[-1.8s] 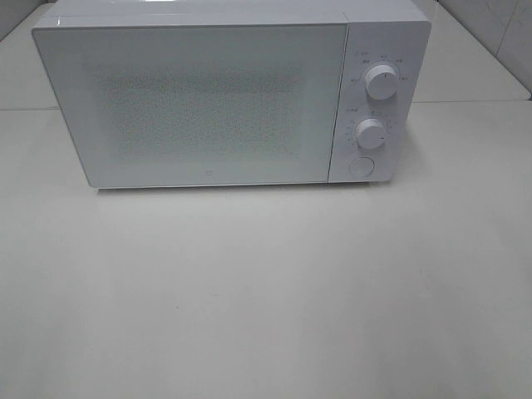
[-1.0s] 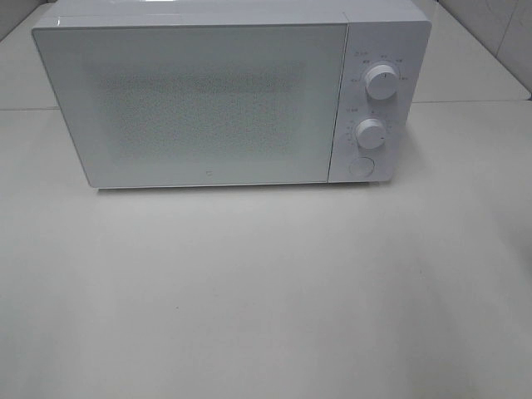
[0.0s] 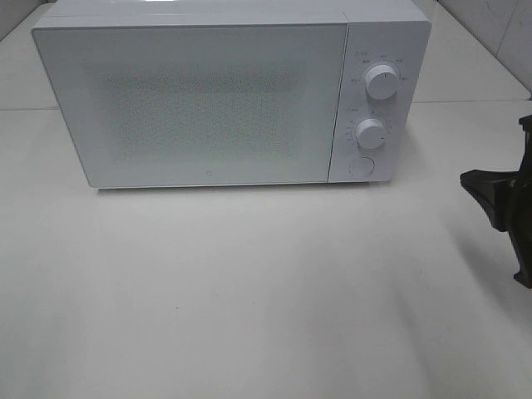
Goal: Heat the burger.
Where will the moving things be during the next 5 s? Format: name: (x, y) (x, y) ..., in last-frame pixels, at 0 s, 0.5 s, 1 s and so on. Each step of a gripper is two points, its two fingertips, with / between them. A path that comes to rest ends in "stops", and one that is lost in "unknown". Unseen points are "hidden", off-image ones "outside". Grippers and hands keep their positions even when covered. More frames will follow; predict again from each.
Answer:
white microwave door: (198, 106) (198, 106) (198, 106) (198, 106) (198, 106) (198, 106) (198, 106) (198, 108) (193, 126) (163, 168) (145, 178)
right gripper: (461, 175)/(462, 182) (406, 198)/(407, 204) (389, 187)/(390, 194) (373, 177)/(374, 183) (359, 167)/(360, 173) (356, 164)/(357, 170) (359, 164)/(360, 169) (357, 163)/(358, 168) (355, 161)/(356, 167) (356, 160)/(356, 166) (358, 155)/(359, 161)

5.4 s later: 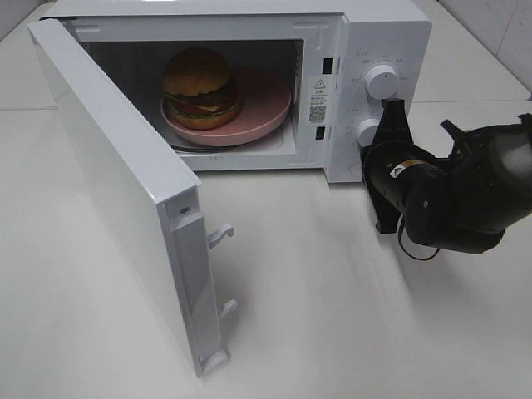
right gripper: (361, 151)/(362, 157) (362, 159)/(363, 165) (358, 153)/(359, 158) (359, 179)/(357, 188) (364, 187)/(365, 196) (382, 193)/(381, 203) (400, 191)/(402, 215) (419, 188)/(423, 227) (437, 185)/(445, 239) (400, 172)/(408, 228) (339, 152)/(347, 205)

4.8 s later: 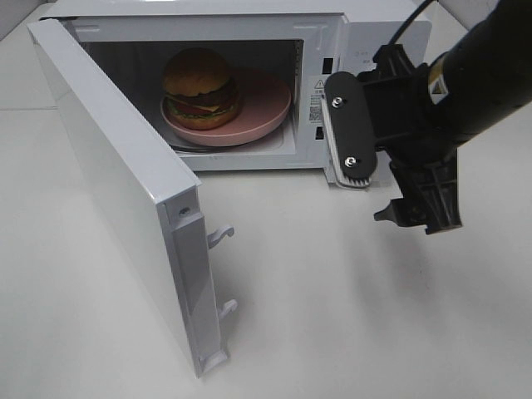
pink plate: (226, 107) (226, 107) (226, 107) (226, 107) (226, 107) (226, 107) (226, 111) (226, 116) (226, 117) (228, 118) (235, 127)
burger: (201, 89) (201, 89) (201, 89) (201, 89) (201, 89) (201, 89) (200, 93) (198, 100) (195, 104) (192, 104) (194, 112)
right gripper: (366, 162)/(374, 217) (292, 136)/(301, 186) (256, 127)/(263, 172) (234, 122)/(240, 165) (223, 125)/(228, 168) (223, 133)/(226, 158) (224, 140)/(225, 153) (223, 145)/(224, 154) (226, 147)/(227, 156) (235, 149)/(237, 158) (253, 160)/(256, 169)

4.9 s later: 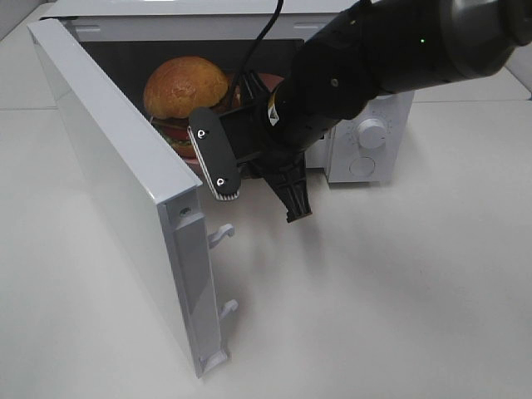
pink plate: (230, 121) (250, 142) (289, 155) (346, 170) (418, 197) (495, 201) (529, 205) (530, 216) (530, 237) (530, 258) (530, 272)
burger: (190, 106) (207, 126) (252, 130) (307, 136) (376, 160) (459, 161) (512, 164) (530, 166) hidden hidden hidden
right gripper: (245, 154)/(248, 163) (278, 176)/(280, 186) (334, 190)/(336, 201) (408, 207)/(410, 219) (482, 237)/(485, 250) outside outside outside outside outside (522, 277)/(516, 286)

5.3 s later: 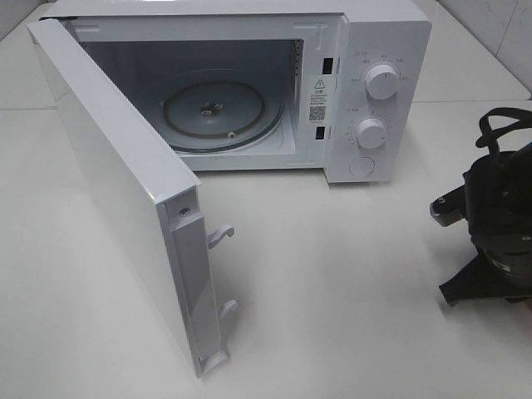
right gripper: (517, 288)/(510, 298) (520, 291)/(510, 305) (521, 264)/(488, 289) (476, 235)/(448, 263) outside outside outside outside outside outside outside

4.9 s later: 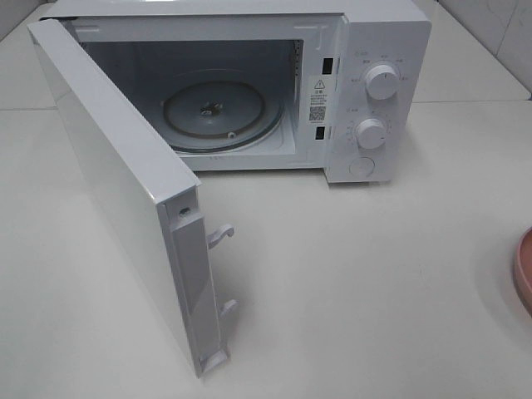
white microwave door: (131, 186) (131, 186) (131, 186) (131, 186) (131, 186) (131, 186) (131, 186) (131, 186) (157, 172) (188, 143) (197, 122)
left gripper: outside outside outside outside outside outside outside (42, 98)/(47, 106) (84, 97)/(88, 106) (125, 86)/(129, 95) (176, 76)/(180, 85)

